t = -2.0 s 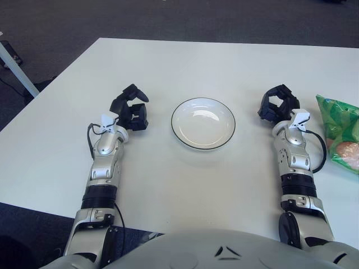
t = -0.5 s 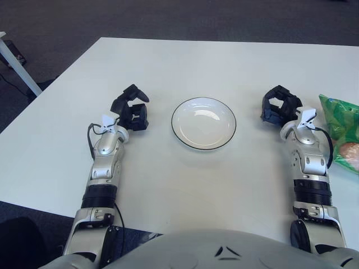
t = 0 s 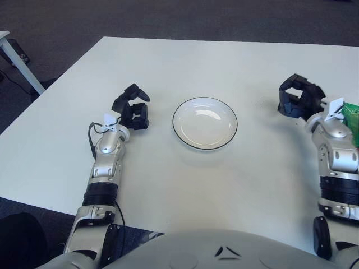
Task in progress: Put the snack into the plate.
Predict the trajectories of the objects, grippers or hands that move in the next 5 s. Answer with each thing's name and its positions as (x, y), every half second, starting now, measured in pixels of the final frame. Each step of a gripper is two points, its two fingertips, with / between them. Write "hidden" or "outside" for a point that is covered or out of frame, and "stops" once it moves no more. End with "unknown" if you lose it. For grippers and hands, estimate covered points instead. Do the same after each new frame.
green chip bag: (356, 136) (357, 137) (358, 137) (358, 137) (357, 137) (355, 136) (355, 136) (355, 136) (353, 136) (349, 137) (340, 136)
left gripper: (145, 104)/(150, 101) (145, 104)/(150, 101) (145, 105)/(151, 101) (145, 105)/(150, 101) (143, 107)/(148, 103) (140, 108)/(145, 105) (139, 108)/(144, 105) (137, 109)/(142, 106) (137, 109)/(141, 106) stops
right gripper: (282, 97)/(280, 90) (296, 89)/(300, 78) (305, 90)/(315, 78) (334, 80)/(349, 67) outside outside outside outside outside (339, 113)/(343, 100) (325, 110)/(328, 97)

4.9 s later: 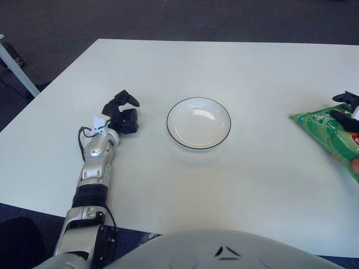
green chip bag: (343, 136) (330, 134) (324, 131) (319, 128) (317, 126) stops
right gripper: (330, 112)/(333, 99) (307, 103)/(307, 91) (291, 100)/(290, 89) (277, 96)/(276, 85) (264, 92)/(261, 82) (260, 88)/(255, 77) (274, 80)/(269, 65) (285, 87)/(284, 65) (291, 97)/(294, 68) (291, 117)/(293, 89) (299, 131)/(298, 100)

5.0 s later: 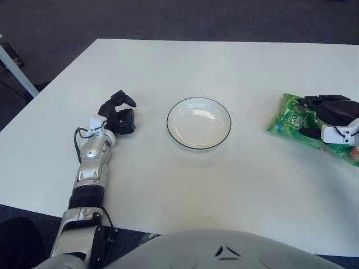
green chip bag: (317, 126) (320, 127) (322, 127) (325, 120) (320, 112) (312, 107) (305, 103) (298, 97) (284, 87) (270, 77) (254, 72)
right gripper: (299, 131)/(298, 100) (307, 138)/(303, 106) (310, 140)/(306, 110) (309, 134)/(309, 103) (303, 125)/(311, 95) (293, 119)/(304, 90) (287, 115)/(297, 86) (279, 106)/(291, 79) (266, 91)/(279, 64) (254, 80)/(265, 50) (241, 80)/(247, 48)

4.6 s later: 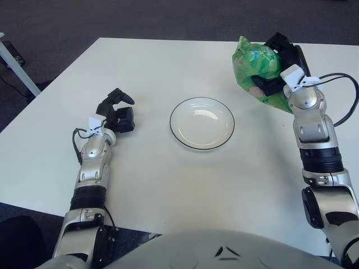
green chip bag: (268, 75) (250, 72) (232, 68) (217, 72) (205, 84) (198, 96) (199, 105) (200, 113) (201, 119) stops
right gripper: (251, 77)/(263, 48) (238, 80)/(243, 48) (225, 83)/(223, 49) (214, 89)/(206, 57) (205, 100)/(194, 70) (202, 112)/(188, 85) (206, 121)/(185, 96) (214, 130)/(183, 104) (225, 137)/(180, 111) (239, 130)/(183, 105) (248, 116)/(190, 90)

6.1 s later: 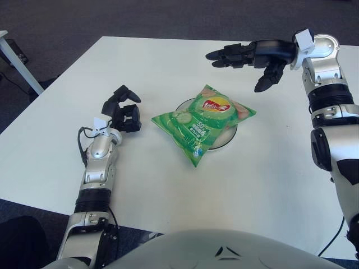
right gripper: (256, 91)/(206, 57) (250, 69)/(232, 40) (258, 62)/(246, 47) (264, 64)/(259, 50) (262, 75)/(267, 61) (260, 86)/(274, 73) (262, 94)/(275, 81) (257, 106)/(266, 96) (253, 109)/(260, 95) (255, 97)/(259, 93) (255, 92)/(258, 91)

